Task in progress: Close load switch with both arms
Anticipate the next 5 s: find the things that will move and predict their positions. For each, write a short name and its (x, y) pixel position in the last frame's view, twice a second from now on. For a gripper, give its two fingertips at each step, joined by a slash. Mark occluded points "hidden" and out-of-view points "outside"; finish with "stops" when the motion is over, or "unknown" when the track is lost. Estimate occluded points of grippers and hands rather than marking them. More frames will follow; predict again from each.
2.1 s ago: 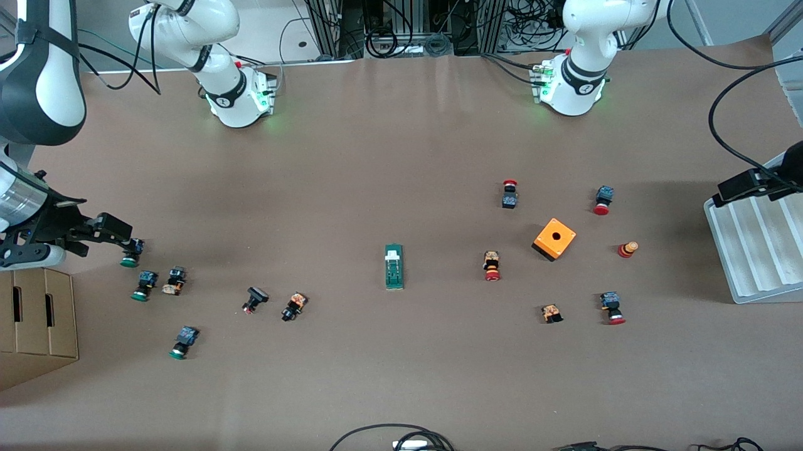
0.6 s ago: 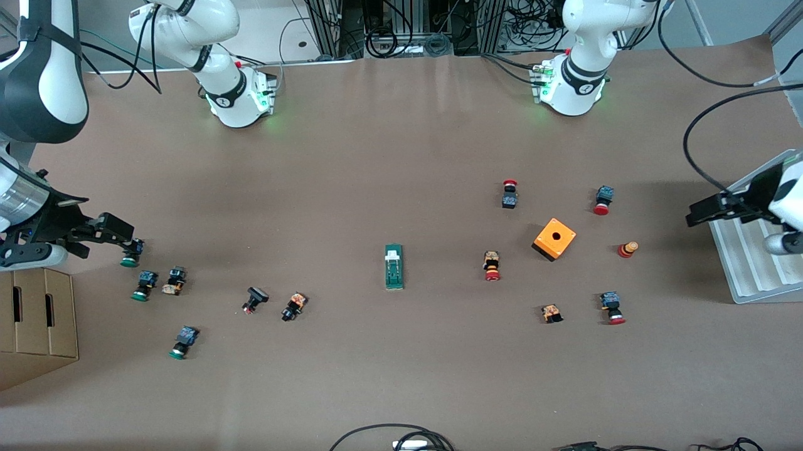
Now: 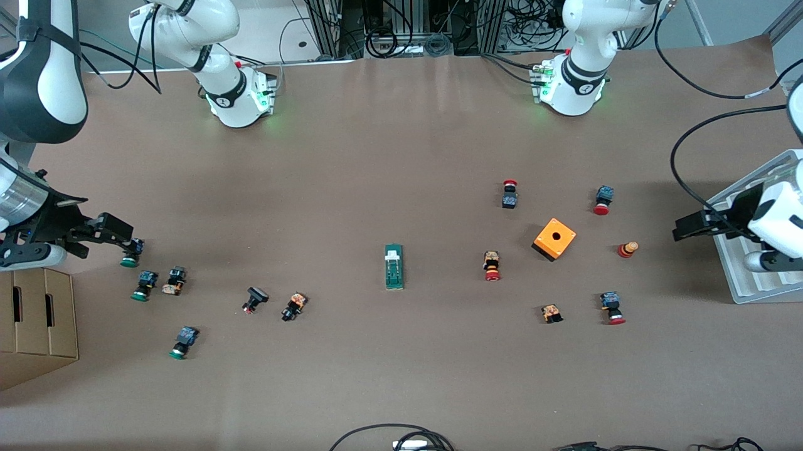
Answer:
robot's left gripper: (676, 236)/(723, 234) (619, 258)/(670, 264) (573, 273)/(625, 282) (506, 266)/(554, 268) (474, 257)/(522, 254) (427, 245)/(473, 240) (397, 227)/(439, 219) (383, 243)/(422, 235) (367, 246)/(405, 241) (369, 251)/(405, 247) (364, 254)/(399, 250)
robot's right gripper: (90, 254)/(133, 249) (89, 254)/(133, 249) (89, 254)/(133, 249) (89, 254)/(133, 249) (89, 254)/(133, 249) (89, 254)/(133, 249) (88, 254)/(132, 249) (82, 254)/(126, 251) (88, 256)/(131, 252) (110, 257)/(153, 251) (161, 263)/(200, 260)

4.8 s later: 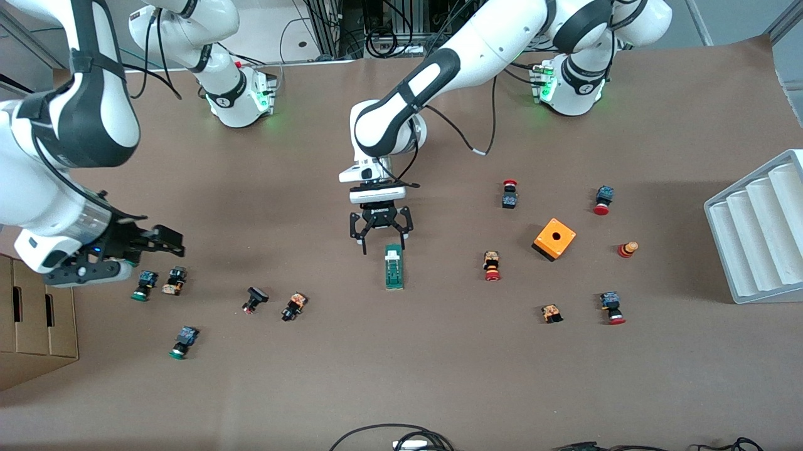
robot's left gripper: (367, 255)/(402, 250) (368, 256)/(401, 251) (375, 259)/(407, 254) (374, 255)/(407, 249) (371, 250)/(403, 245) (371, 253)/(403, 249) (375, 255)/(406, 250) (378, 257)/(405, 252) (383, 259)/(403, 255) stops
robot's right gripper: (139, 258)/(180, 253) (193, 266)/(230, 269) (235, 266)/(267, 279) (287, 262)/(315, 284) (315, 263)/(337, 290) (345, 260)/(361, 291) (364, 252)/(376, 284) (377, 246)/(384, 276) (388, 242)/(393, 268) stops

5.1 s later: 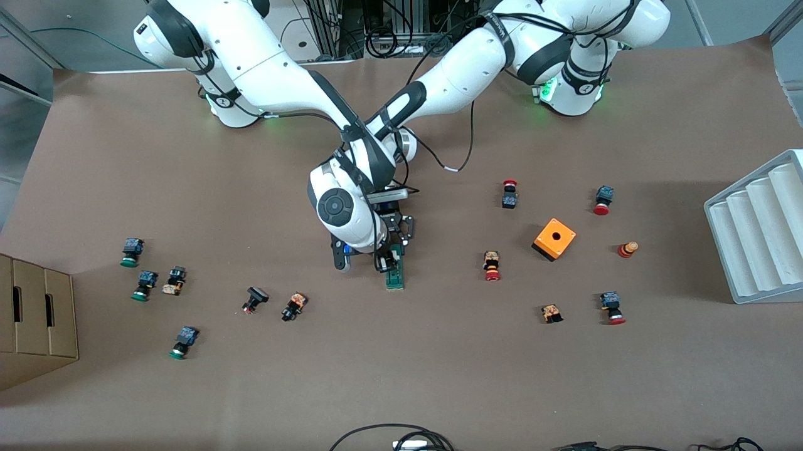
robot's right gripper: (391, 246)/(394, 264) (391, 248)/(394, 265) (392, 249)/(395, 264) (392, 251)/(395, 262) (391, 251)/(394, 261) (392, 252)/(394, 261) (392, 254)/(393, 261) (392, 259)/(393, 263) (392, 263)/(393, 266) (393, 270)/(394, 273) (394, 281)/(395, 285)

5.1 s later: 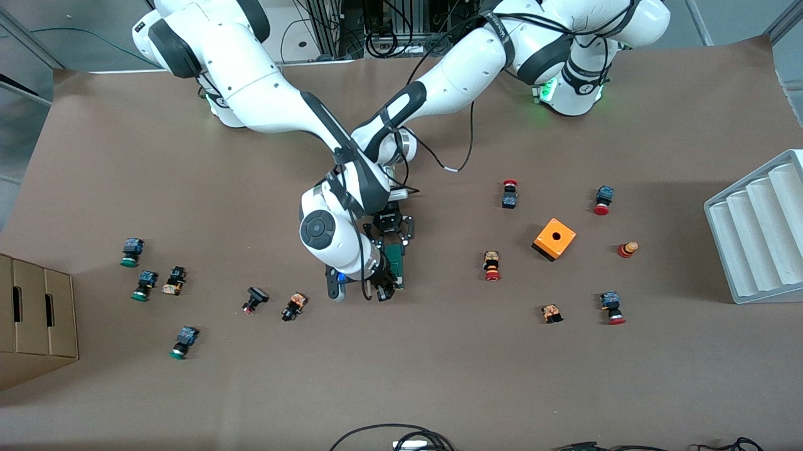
robot's left gripper: (385, 260)/(402, 257) (385, 260)/(402, 257) (384, 259)/(403, 256) (384, 259)/(403, 256) (376, 257)/(407, 252) (374, 256)/(405, 250) (363, 248)/(397, 241) (358, 236)/(395, 229) (366, 235)/(405, 228) (377, 238)/(420, 232) (404, 241)/(450, 239)
robot's right gripper: (395, 283)/(395, 287) (395, 286)/(396, 291) (390, 281)/(394, 301) (341, 266)/(355, 298) (253, 247)/(275, 273) (176, 245)/(207, 258) (111, 241)/(152, 241) (72, 235)/(118, 231) (85, 236)/(130, 231) stops

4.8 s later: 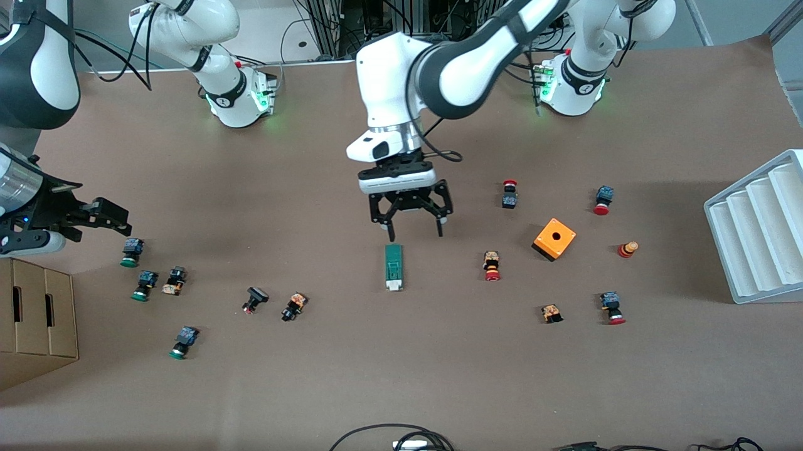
robot's left gripper: (394, 241)/(438, 236) (420, 247)/(468, 247) (456, 256)/(508, 259) (517, 265)/(573, 272) (548, 268)/(605, 278) (565, 254)/(621, 262) (628, 243)/(680, 244) (665, 230)/(717, 229) (712, 201)/(765, 199) (714, 186)/(767, 183) (717, 185)/(770, 181)

